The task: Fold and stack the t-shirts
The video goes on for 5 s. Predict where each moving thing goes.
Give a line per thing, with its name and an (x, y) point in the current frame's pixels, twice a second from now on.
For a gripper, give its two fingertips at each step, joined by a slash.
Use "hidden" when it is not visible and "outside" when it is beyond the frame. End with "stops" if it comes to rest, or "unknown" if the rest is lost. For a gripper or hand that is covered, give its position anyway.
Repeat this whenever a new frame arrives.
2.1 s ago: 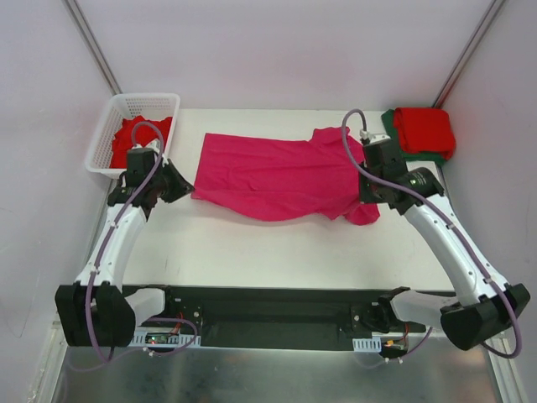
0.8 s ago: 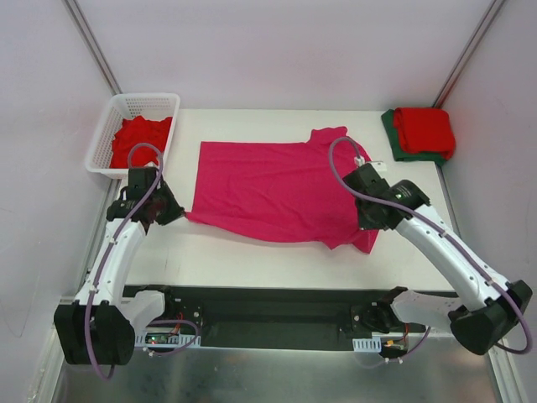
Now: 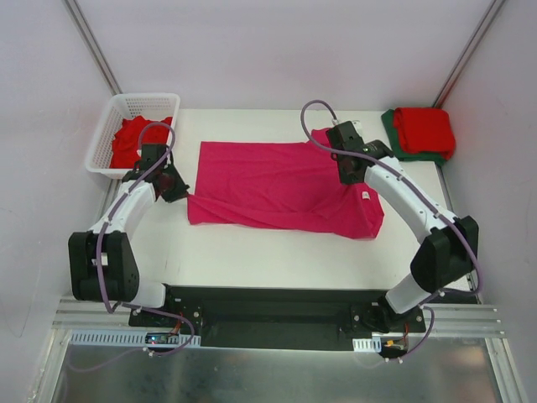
pink t-shirt: (288, 184) (289, 179) (289, 175) stops
robot's left gripper: (187, 193)/(187, 193) (190, 182)/(190, 181) (191, 174)/(191, 174) (194, 168)/(194, 168) (187, 171)/(209, 159) (188, 196)/(212, 184) (187, 214)/(212, 203) stops
robot's right gripper: (356, 179)/(356, 179) (357, 160)/(357, 160) (363, 153)/(363, 153) (359, 147)/(359, 147) (347, 151)/(371, 148) (353, 184)/(379, 185) (353, 204)/(378, 207) (359, 202)/(382, 208) (361, 207)/(383, 215) (376, 202)/(395, 217) (380, 207)/(395, 223)

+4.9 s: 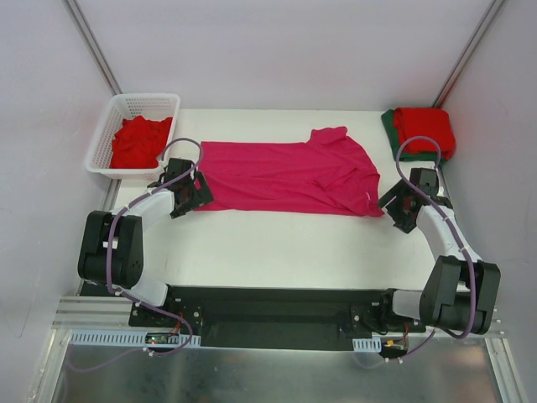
robot's left gripper: (185, 211)/(210, 201) (185, 210)/(209, 200) (184, 210)/(208, 200) (184, 210)/(208, 200) (184, 210)/(208, 200) (184, 210)/(208, 200) (188, 209)/(205, 202) (197, 202)/(198, 201) (196, 201)/(197, 201) (194, 203)/(194, 203) (192, 204)/(192, 204)
robot's right gripper: (379, 207)/(395, 223) (380, 206)/(394, 221) (377, 204)/(390, 218) (378, 206)/(386, 216) (373, 205)/(383, 216) (374, 213)/(374, 213) (374, 213)/(374, 213) (374, 212)/(374, 213) (379, 209)/(379, 209) (385, 211)/(386, 211) (388, 214)/(389, 214)

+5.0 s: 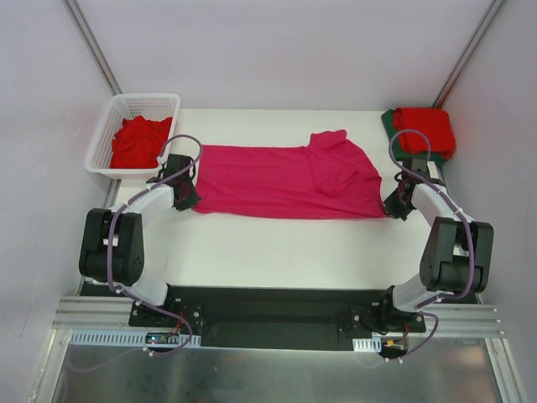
robot's left gripper: (191, 204)/(192, 204) (190, 212)/(191, 212) (176, 221)/(202, 210) (176, 201)/(203, 189) (187, 200)/(214, 191) (187, 200)/(214, 191) (186, 199)/(213, 190) (186, 200)/(213, 191) (186, 202)/(213, 193) stops
robot's right gripper: (389, 214)/(389, 215) (390, 215)/(390, 215) (386, 207)/(403, 222) (365, 192)/(382, 202) (333, 188)/(347, 194) (323, 193)/(335, 197) (324, 195)/(330, 197) (326, 194)/(326, 194) (322, 180)/(322, 180) (319, 171)/(319, 171) (313, 165)/(324, 168)

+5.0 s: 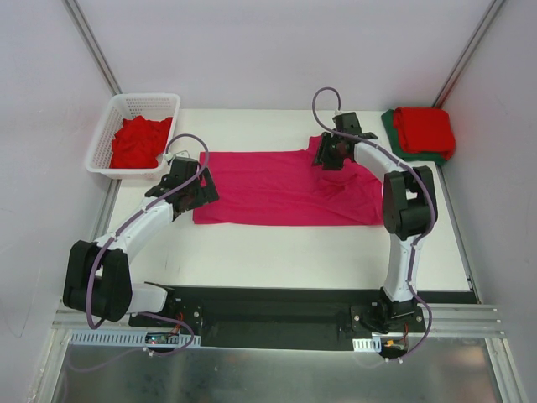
robot's left gripper: (187, 204)/(214, 196) (187, 204)/(214, 196) (199, 198)/(226, 193) (272, 169)/(297, 177) (289, 166)/(312, 180) (301, 170)/(322, 186) (305, 171)/(325, 187) (311, 174)/(327, 187) (319, 179)/(320, 180) (310, 172)/(326, 186) (313, 163)/(331, 177)
robot's right gripper: (314, 165)/(323, 168) (318, 176)/(329, 179) (332, 174)/(345, 177) (354, 170)/(367, 177) (349, 172)/(361, 178) (348, 174)/(359, 179) (351, 177)/(355, 179) (352, 177)/(353, 177) stops

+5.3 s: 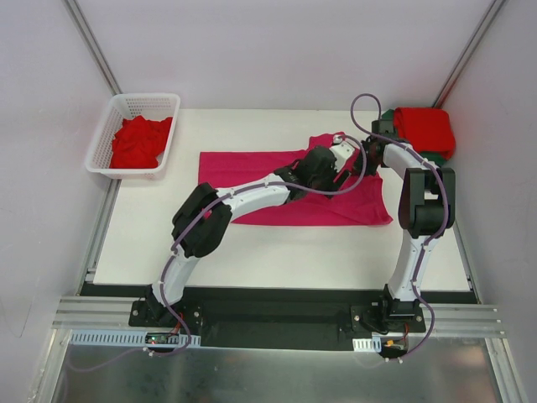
robot's left gripper: (321, 172)/(337, 186) (321, 181)/(335, 195) (321, 187)/(331, 198) (324, 193)/(325, 193) (322, 187)/(329, 196) (327, 180)/(335, 188) (328, 185)/(335, 192) (332, 189)/(332, 190) (331, 188)/(332, 188) (325, 175)/(325, 176) (319, 170)/(319, 171)

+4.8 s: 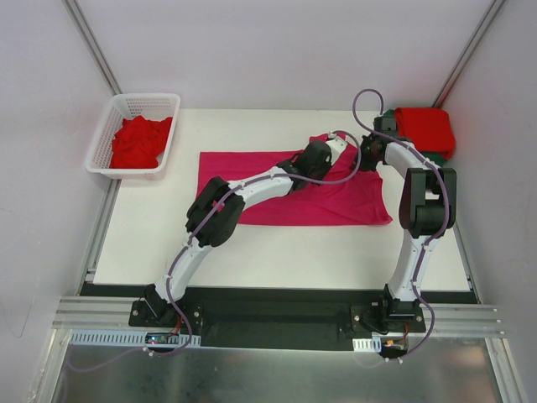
pink t-shirt: (293, 183) (293, 183) (293, 183) (293, 183) (293, 183) (293, 184) (294, 186) (296, 189) (298, 192) (298, 194) (299, 197)
robot's left gripper: (320, 172)/(320, 172) (314, 167)/(319, 172) (302, 164)/(319, 177) (278, 170)/(299, 182) (262, 200)/(263, 200) (257, 210)/(258, 210) (252, 233)/(252, 233) (260, 232)/(260, 232) (247, 216)/(247, 216) (248, 225)/(249, 225) (254, 237)/(254, 237)
robot's right gripper: (351, 167)/(352, 168) (345, 163)/(355, 168) (347, 158)/(359, 164) (347, 170)/(359, 176) (332, 195)/(332, 195) (328, 207)/(328, 207) (330, 218)/(330, 218) (332, 224)/(332, 224) stops

